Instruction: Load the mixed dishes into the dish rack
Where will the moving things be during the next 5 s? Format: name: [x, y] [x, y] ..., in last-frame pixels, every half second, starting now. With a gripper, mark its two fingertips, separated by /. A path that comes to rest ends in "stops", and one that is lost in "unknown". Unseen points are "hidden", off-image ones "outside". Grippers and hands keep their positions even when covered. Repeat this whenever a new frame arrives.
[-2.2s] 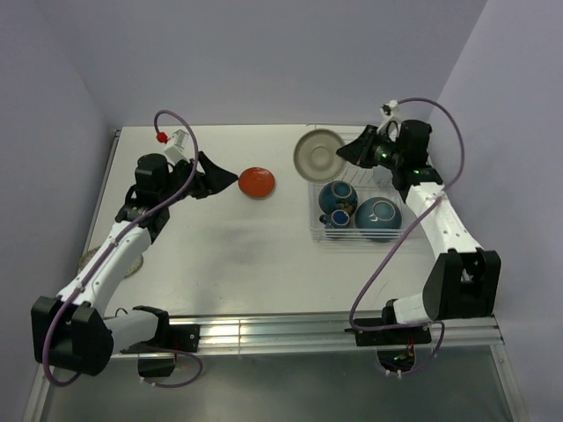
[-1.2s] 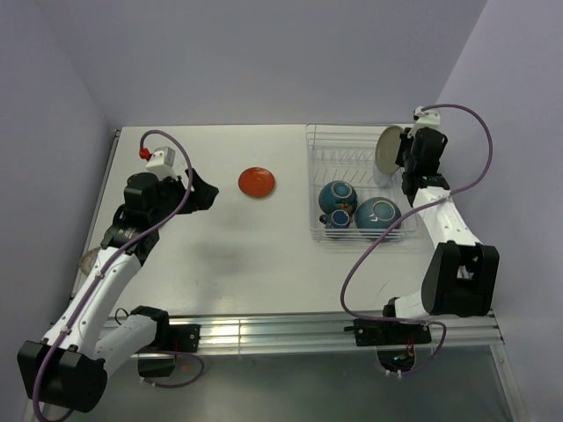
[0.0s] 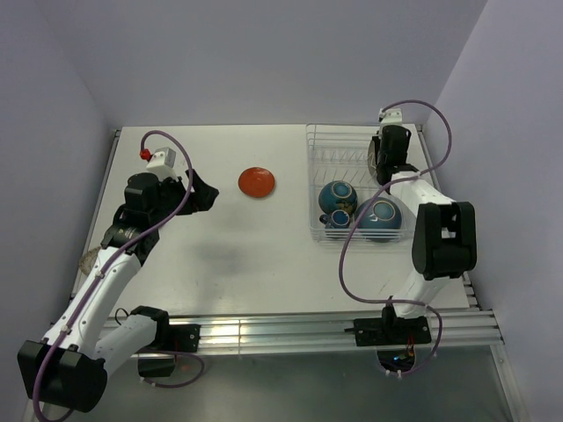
red saucer: [257, 182] [257, 182] [257, 182] [257, 182] [257, 182] [261, 180] [259, 181] [271, 181] [282, 186] [298, 182] [315, 174]
robot's left gripper: [192, 193]/[216, 190] [195, 195]/[218, 192] [214, 204]/[230, 198] [230, 196]/[240, 187] [238, 187]/[245, 180] [247, 182]/[247, 182] [244, 186]/[244, 186] [252, 178]/[252, 178] [267, 186]/[267, 186] [270, 189]/[272, 187] [248, 177]/[262, 175]
robot's right gripper: [387, 151]/[391, 150] [379, 155]/[391, 154] [376, 139]/[400, 136] [327, 194]/[337, 179] [325, 200]/[333, 185] [327, 200]/[335, 185] [327, 200]/[335, 188] [306, 190]/[318, 186] [294, 190]/[302, 192] [296, 188]/[296, 188] [324, 175]/[324, 175]

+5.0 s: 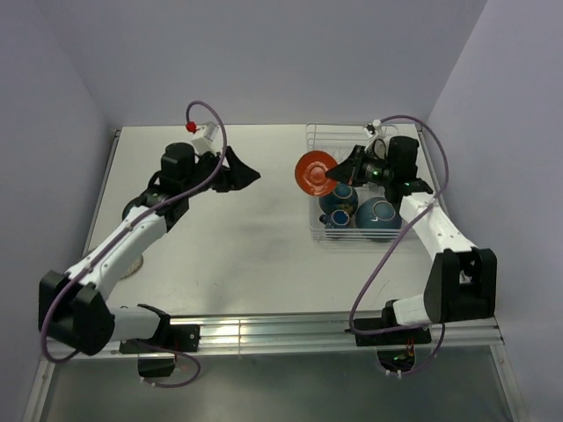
red saucer: [317, 173] [368, 142] [373, 146] [369, 155] [366, 164] stops
teal plate: [145, 214] [145, 214] [145, 214] [145, 214] [145, 214] [145, 214] [145, 214] [145, 214] [145, 209] [151, 202] [178, 204]
robot's left gripper: [243, 175]/[259, 174] [201, 189]/[227, 191] [192, 189]/[219, 191] [192, 189]/[219, 191] [192, 189]/[219, 191] [190, 192]/[218, 192] [163, 205]/[180, 190] [162, 232]/[167, 212] [142, 233]/[144, 217] [145, 219]/[145, 219] [164, 222]/[164, 222]
robot's right gripper: [327, 173]/[327, 173] [378, 143]/[379, 143] [386, 146]/[387, 146] [377, 154]/[378, 154] [368, 164]/[373, 163] [366, 154]/[381, 152] [336, 165]/[349, 155] [319, 194]/[326, 183] stops

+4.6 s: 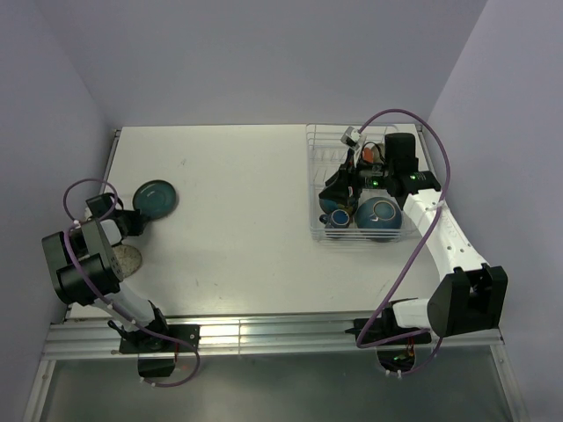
teal plate: [155, 200] [187, 206] [242, 203] [264, 203] [272, 198] [279, 196] [335, 157] [366, 144] [368, 147] [362, 158] [358, 164]
robot's left gripper: [148, 218]/[148, 218] [176, 222]/[176, 222] [228, 216]/[228, 216] [246, 215]/[246, 215] [253, 209]/[253, 209] [250, 208]/[259, 197] [212, 188]/[233, 184] [181, 194]/[209, 190] stops
robot's right gripper: [319, 195]/[325, 183] [316, 196]/[322, 187] [289, 200]/[301, 195] [278, 194]/[294, 194] [281, 191]/[286, 191] [286, 190]/[288, 190] [349, 150]/[352, 150] [377, 137]/[381, 136] [377, 141]/[381, 141] [368, 152]/[372, 152] [360, 157]/[371, 156]

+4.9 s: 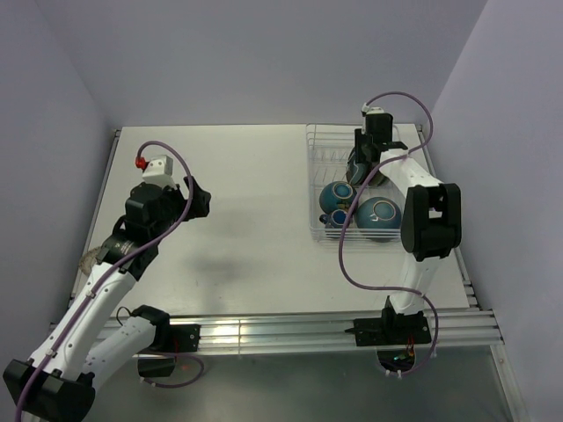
speckled oval plate: [111, 262] [111, 262] [111, 262] [111, 262] [111, 262] [111, 262] [125, 245] [171, 221] [203, 210] stops
robot's left gripper: [180, 196]/[208, 194] [176, 198]/[204, 193] [157, 219]/[174, 201] [142, 267]/[146, 243] [124, 279]/[123, 256] [120, 282]/[117, 266] [122, 263]/[122, 261] [175, 235]/[176, 234] [199, 226]/[200, 224] [182, 223]/[193, 213] [185, 214]/[193, 208]
robot's right gripper: [361, 157]/[371, 157] [362, 143]/[382, 142] [333, 172]/[349, 163] [320, 191]/[331, 180] [326, 189]/[338, 179] [335, 186]/[347, 178] stops

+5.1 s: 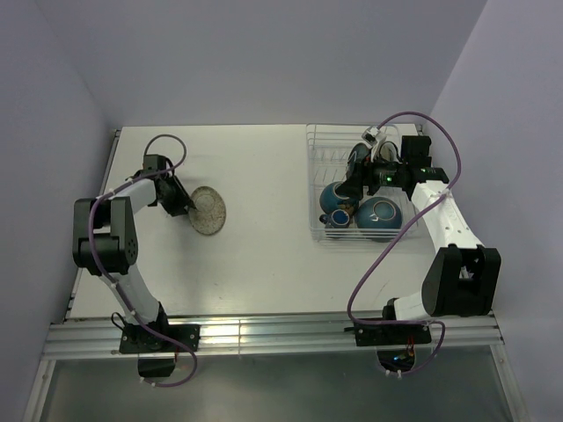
speckled oval plate: [207, 210] [214, 207] [229, 212] [247, 206] [265, 190] [282, 174] [302, 162] [324, 157] [347, 153] [353, 154] [350, 158]
robot's left gripper: [187, 212]/[194, 207] [197, 208]/[197, 208] [211, 214]/[211, 214] [229, 210]/[229, 210] [237, 209]/[237, 209] [235, 202]/[245, 195] [195, 178]/[215, 176] [178, 200]/[202, 198] stops
robot's right gripper: [336, 190]/[346, 182] [335, 190]/[345, 181] [291, 210]/[299, 196] [254, 204]/[270, 199] [260, 204]/[261, 204] [266, 197]/[267, 197] [332, 142]/[335, 142] [358, 139]/[361, 139] [361, 147]/[364, 147] [358, 152]/[361, 152] [350, 158]/[356, 157]

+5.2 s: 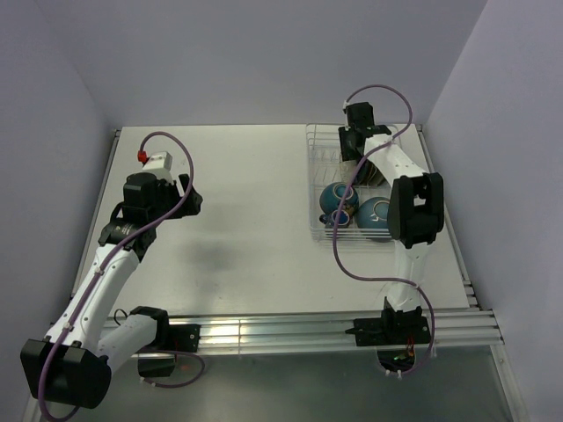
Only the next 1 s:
robot's right gripper: [347, 159]/[359, 157] [358, 134]/[379, 131] [373, 186]/[404, 179]

